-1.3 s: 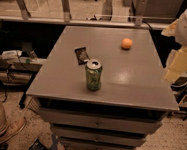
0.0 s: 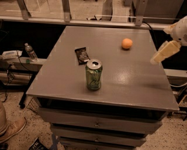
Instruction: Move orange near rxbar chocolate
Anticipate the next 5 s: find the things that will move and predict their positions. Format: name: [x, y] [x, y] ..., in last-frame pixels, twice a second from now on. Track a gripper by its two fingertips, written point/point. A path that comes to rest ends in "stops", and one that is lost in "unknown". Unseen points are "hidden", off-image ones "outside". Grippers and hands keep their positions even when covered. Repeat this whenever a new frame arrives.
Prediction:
orange: [127, 43] [127, 43] [127, 43] [127, 43] [127, 43] [127, 43] [127, 43] [125, 42] [120, 37] [118, 38] [115, 40]
robot gripper: [152, 62]/[164, 30] [144, 55]/[155, 31] [135, 49]/[147, 32] [128, 45]/[140, 33] [123, 47]/[134, 36] [119, 49]/[130, 38] [117, 50]/[129, 38] [119, 47]/[124, 40] [115, 41]/[119, 35] [114, 43]/[117, 36] [111, 44]/[114, 37]

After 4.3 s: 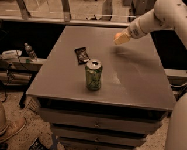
orange: [119, 38] [116, 39] [108, 42] [100, 46] [96, 49] [94, 50] [93, 51] [93, 50] stops
robot gripper: [115, 42]/[118, 36] [112, 44]/[115, 37] [105, 47]/[107, 40] [97, 52]/[99, 44] [93, 54]/[95, 46] [92, 55]/[93, 46] [90, 57]/[91, 47] [90, 57]/[92, 47] [91, 59]/[92, 44] [96, 61]/[98, 39] [107, 61]/[112, 35]

